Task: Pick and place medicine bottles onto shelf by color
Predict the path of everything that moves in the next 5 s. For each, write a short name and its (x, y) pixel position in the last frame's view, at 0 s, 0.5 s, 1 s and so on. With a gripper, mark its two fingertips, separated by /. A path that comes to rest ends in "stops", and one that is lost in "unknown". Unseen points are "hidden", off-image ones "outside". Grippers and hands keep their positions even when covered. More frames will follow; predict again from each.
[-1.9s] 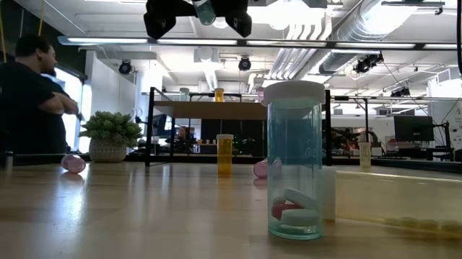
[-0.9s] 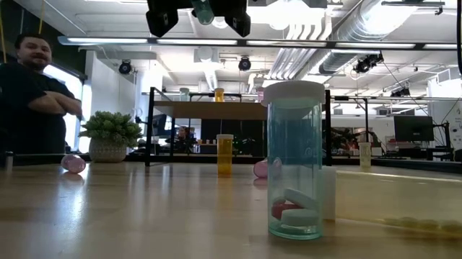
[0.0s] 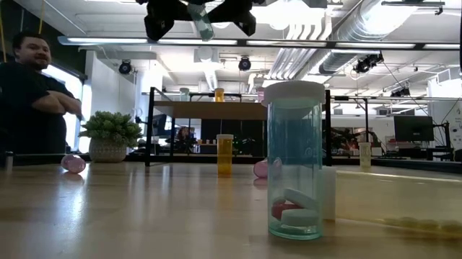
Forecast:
teal pill bottle: (201, 21) (193, 54) (184, 69) (182, 81) (180, 91) stops
robot's left gripper: (201, 18)/(201, 6) (194, 48)/(197, 42) (183, 62)/(187, 60) (178, 73)/(183, 71) (179, 85)/(184, 83) (178, 86)/(183, 84) (178, 86)/(183, 84) (178, 85)/(183, 83) (178, 87)/(185, 85) (178, 88)/(186, 86) (181, 85)/(189, 83)
robot's right gripper: (203, 3)/(206, 20) outside/(225, 15) (242, 27)/(244, 36) (247, 35)/(249, 44) stops

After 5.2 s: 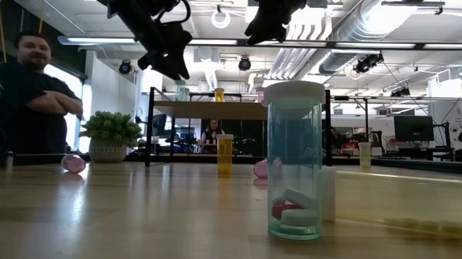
orange pill bottle: (224, 155) (224, 155) (224, 155) (224, 155) (224, 155) (224, 155) (224, 155) (224, 155) (221, 147) (217, 137) (216, 124)
robot's left gripper: (181, 80)/(188, 78) (177, 57)/(182, 53) (169, 58)/(173, 51) (169, 73)/(172, 65) (163, 93)/(165, 84) (163, 90)/(164, 80) (163, 90)/(164, 79) (163, 90)/(164, 80) (163, 91)/(165, 81) (163, 91)/(165, 81) (164, 92)/(166, 85)
robot's right gripper: (247, 35)/(249, 44) (251, 38)/(252, 46) (271, 53)/(266, 61) (258, 78)/(253, 84) (249, 82)/(242, 88) (234, 80)/(228, 85) (226, 114)/(222, 118) (223, 138)/(219, 139) (224, 145)/(221, 146) (222, 141)/(219, 141) (207, 97)/(206, 100)

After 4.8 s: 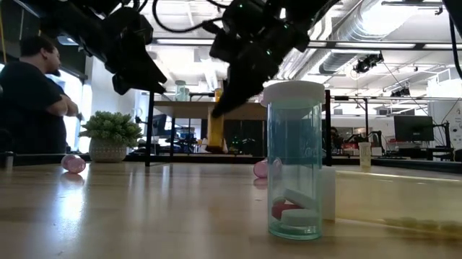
orange pill bottle: (215, 130) (217, 114) (218, 98) (220, 81) (219, 90) stops
robot's right gripper: (214, 116)/(212, 118) (203, 74)/(203, 77) (211, 59)/(212, 61) (218, 69)/(220, 72) (215, 84)/(218, 86) (215, 87)/(218, 90) stops

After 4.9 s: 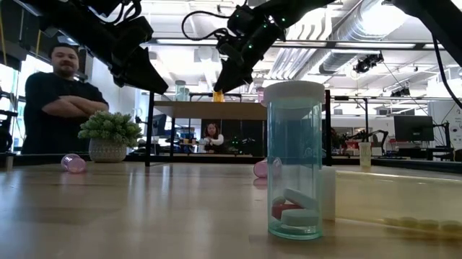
robot's left gripper: (164, 92)/(167, 89) (164, 92)/(167, 89) (162, 94)/(166, 90) (137, 116)/(142, 111) (116, 122)/(126, 112) (82, 127)/(97, 116) (63, 142)/(82, 134) (57, 161)/(79, 155) (48, 171)/(72, 167) (47, 174)/(67, 171) (51, 172)/(63, 170)
robot's right gripper: (215, 90)/(219, 93) (214, 87)/(218, 91) (215, 73)/(219, 77) (216, 55)/(219, 60) (222, 58)/(225, 64) stops

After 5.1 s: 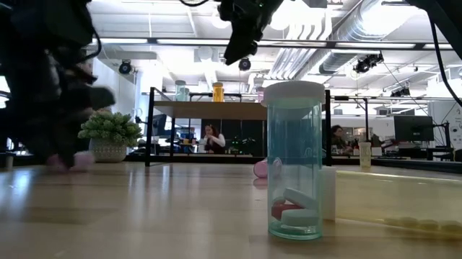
pink pill bottle: (71, 162) (123, 121) (173, 81) (189, 63) (205, 43) (212, 39) (214, 36) (216, 33) stops
robot's left gripper: (59, 168)/(71, 166) (117, 131)/(125, 127) (173, 92)/(178, 84) (185, 77)/(189, 67) (203, 57)/(206, 48) (212, 52)/(214, 46) (214, 47)/(217, 44) (215, 46)/(217, 42) stops
robot's right gripper: (226, 58)/(228, 64) (243, 57)/(241, 66) (278, 37)/(269, 51) (308, 33)/(296, 47) (285, 20)/(277, 30) (270, 25)/(266, 34) (256, 6)/(254, 21) (233, 4)/(233, 18) (220, 15)/(221, 28) (218, 13)/(220, 27) (218, 13)/(219, 24)

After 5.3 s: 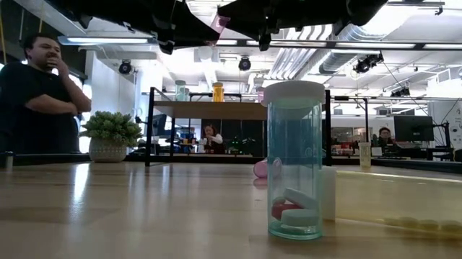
pink pill bottle: (217, 29) (221, 32) (225, 34) (236, 43) (258, 61) (264, 79) (262, 91) stops
robot's left gripper: (217, 40)/(219, 37) (217, 40)/(219, 37) (215, 42)/(218, 39) (210, 53)/(215, 50) (208, 58)/(214, 57) (207, 62)/(213, 60) stops
robot's right gripper: (219, 14)/(219, 22) (219, 14)/(219, 22) (219, 16)/(220, 24) (236, 22)/(238, 28) (255, 52)/(258, 55) (261, 68)/(265, 72) (258, 82)/(262, 85) stops

